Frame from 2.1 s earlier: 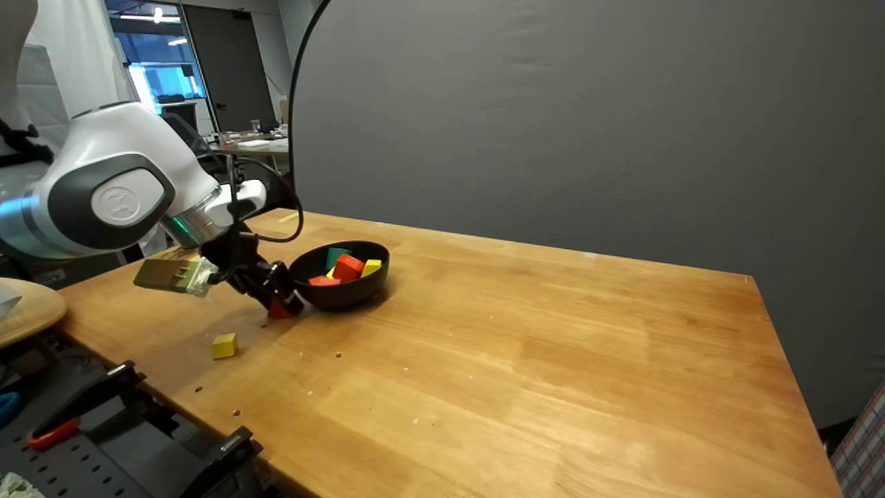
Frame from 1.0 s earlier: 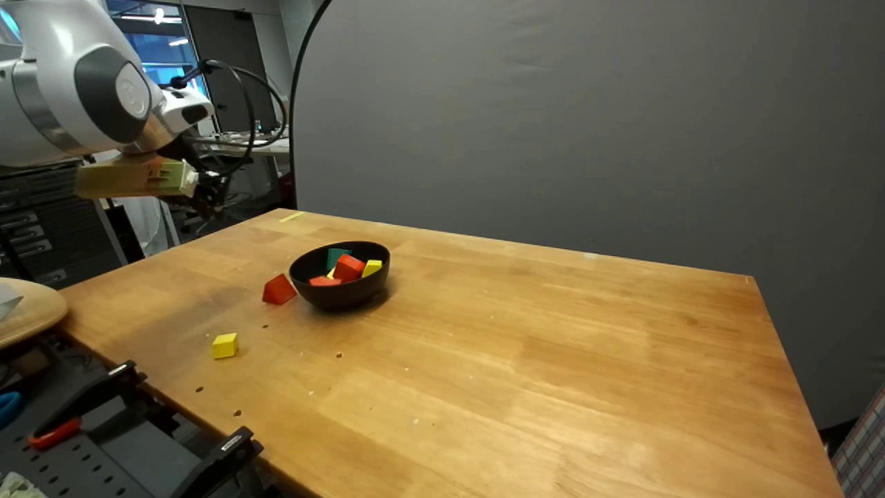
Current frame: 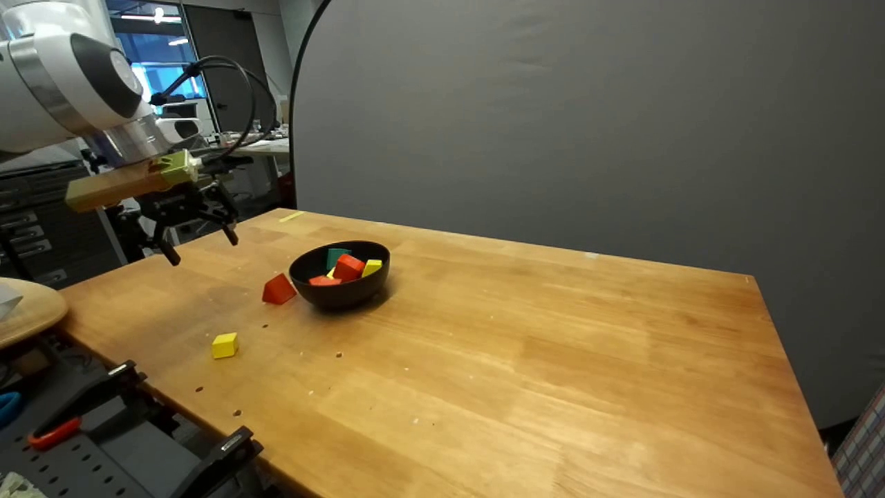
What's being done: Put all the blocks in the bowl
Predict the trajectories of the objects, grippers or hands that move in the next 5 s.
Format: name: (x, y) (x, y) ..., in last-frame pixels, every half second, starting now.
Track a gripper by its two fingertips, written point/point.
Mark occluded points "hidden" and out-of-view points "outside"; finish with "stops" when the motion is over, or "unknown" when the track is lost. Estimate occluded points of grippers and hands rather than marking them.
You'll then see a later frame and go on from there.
red block: (278, 289) (278, 289) (278, 289) (278, 289) (278, 289) (279, 288) (272, 287) (273, 279) (283, 266) (293, 253) (304, 266)
gripper: (233, 242)/(179, 261) (243, 241)/(188, 265) (228, 260)/(172, 289) (240, 256)/(189, 285) (276, 257)/(234, 287) (293, 267)/(260, 293) (287, 285)/(268, 299) (265, 253)/(246, 267) (299, 200)/(279, 217) (322, 232)/(300, 246) (298, 248)/(250, 261)

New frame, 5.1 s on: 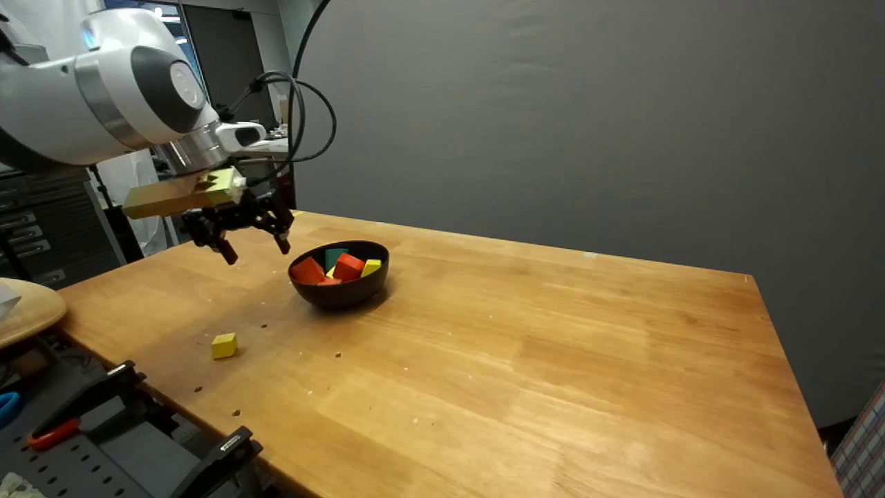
small yellow cube: (224, 346) (224, 346) (224, 346) (224, 346) (224, 346) (221, 345) (223, 322) (261, 249) (318, 237) (350, 250) hidden
gripper: (285, 251)/(235, 261) (255, 237)/(212, 245) (254, 256)/(211, 261) (254, 303)/(215, 300) (242, 332)/(208, 324) (234, 345)/(213, 338) (230, 339)/(223, 336) (262, 258)/(253, 257) (336, 194)/(326, 197) (337, 203)/(307, 210) (277, 204)/(229, 202)

